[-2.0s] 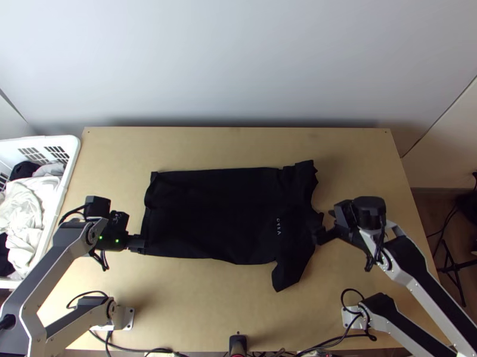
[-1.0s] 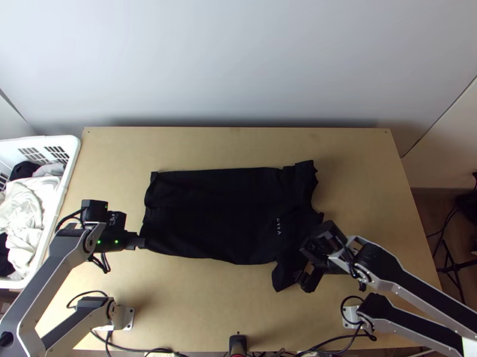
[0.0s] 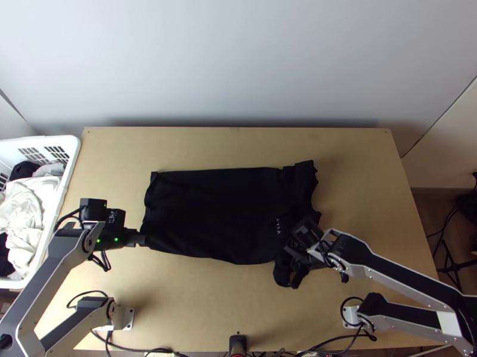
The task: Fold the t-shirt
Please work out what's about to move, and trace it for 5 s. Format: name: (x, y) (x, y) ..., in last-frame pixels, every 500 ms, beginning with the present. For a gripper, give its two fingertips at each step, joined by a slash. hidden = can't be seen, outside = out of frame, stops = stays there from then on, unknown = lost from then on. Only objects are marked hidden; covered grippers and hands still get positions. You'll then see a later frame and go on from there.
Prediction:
black t-shirt: (236, 216) (234, 206) (233, 197) (230, 190) (231, 186) (232, 183) stops
robot's left gripper: (141, 237)/(141, 237) (137, 221)/(137, 221) (132, 193)/(132, 193) (133, 169)/(133, 169) (142, 161)/(142, 161) (147, 157)/(147, 157) (137, 164)/(155, 165) (139, 184)/(159, 184) (149, 190)/(163, 191) (159, 188)/(159, 188) (160, 180)/(161, 180)
robot's right gripper: (290, 265)/(290, 264) (294, 230)/(294, 230) (301, 196)/(302, 196) (300, 167)/(300, 166) (297, 163)/(297, 162) (297, 163)/(297, 163) (289, 160)/(307, 151) (274, 174)/(294, 161) (259, 196)/(277, 180) (250, 196)/(266, 180) (235, 205)/(250, 189)

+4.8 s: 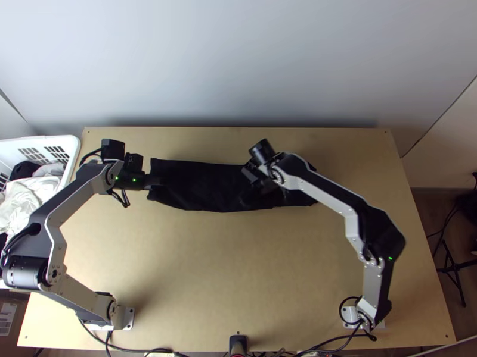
black t-shirt: (234, 184) (236, 182) (235, 184) (235, 186) (237, 187) (239, 186) (241, 181) (256, 178) (271, 179) (278, 181) (279, 181)
robot's left gripper: (160, 185)/(160, 185) (166, 171)/(166, 171) (170, 174)/(171, 174) (147, 192)/(161, 192) (150, 194)/(167, 193) (169, 191)/(170, 191) (179, 156)/(180, 156) (214, 146)/(215, 146) (271, 157)/(272, 157) (298, 176)/(298, 177) (294, 168)/(302, 173)
robot's right gripper: (240, 200)/(256, 184) (234, 209)/(249, 194) (239, 202)/(255, 187) (246, 197)/(263, 182) (246, 197)/(263, 182) (241, 194)/(257, 180) (237, 204)/(253, 190) (269, 173)/(289, 163) (305, 177)/(327, 171) (315, 182)/(338, 176) (317, 187)/(341, 182)

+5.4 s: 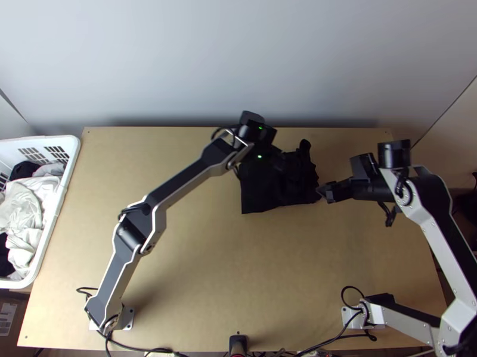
black t-shirt: (279, 181) (279, 181) (280, 181) (282, 182) (282, 182) (292, 170) (333, 161) (363, 162) (379, 164) stops
robot's left gripper: (281, 152)/(298, 162) (244, 168)/(261, 178) (250, 181)/(266, 192) (245, 174)/(261, 185) (186, 144)/(208, 157) (114, 175)/(142, 185) (93, 197)/(123, 204) (84, 216)/(115, 221) (73, 222)/(104, 220) (82, 221)/(111, 218) (98, 220)/(125, 221)
robot's right gripper: (314, 190)/(337, 184) (271, 176)/(291, 169) (296, 182)/(315, 177) (287, 181)/(305, 170) (264, 193)/(280, 181) (274, 182)/(292, 172) (315, 166)/(335, 163) (355, 161)/(376, 164) (363, 140)/(387, 142) (335, 169)/(365, 169) (347, 203)/(379, 204)

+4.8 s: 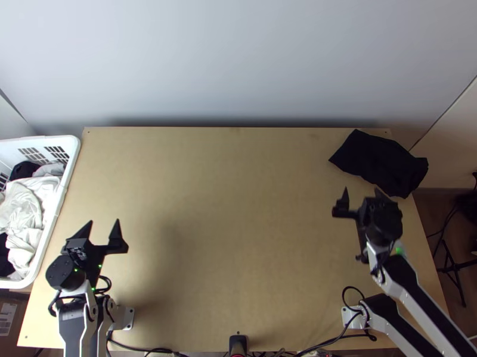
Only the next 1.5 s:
robot's right gripper: (345, 188)/(376, 189) (344, 215)/(375, 216) (346, 221)/(372, 226) unknown

